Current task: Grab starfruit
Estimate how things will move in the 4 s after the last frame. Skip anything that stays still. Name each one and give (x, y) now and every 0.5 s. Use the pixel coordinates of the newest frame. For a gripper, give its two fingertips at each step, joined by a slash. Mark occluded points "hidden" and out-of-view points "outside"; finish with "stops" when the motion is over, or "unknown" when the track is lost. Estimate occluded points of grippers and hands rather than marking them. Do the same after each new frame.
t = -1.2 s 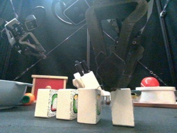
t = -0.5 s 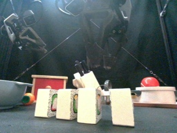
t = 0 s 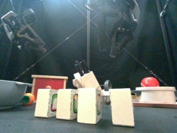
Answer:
robot's left gripper: (46, 49)/(42, 40) (59, 51)/(55, 41) (69, 66)/(68, 57) (78, 75)/(80, 68) (73, 71)/(77, 71) (80, 81)/(87, 82) (81, 84)/(90, 87) (80, 88)/(89, 92) (80, 90)/(89, 94)
robot's right gripper: (100, 51)/(110, 57) (112, 51)/(120, 59) (130, 55)/(135, 62) (134, 55)/(138, 62) (136, 57)/(141, 64) (138, 59)/(142, 65) (139, 60)/(143, 66) (139, 61)/(143, 67) (140, 61)/(144, 67)

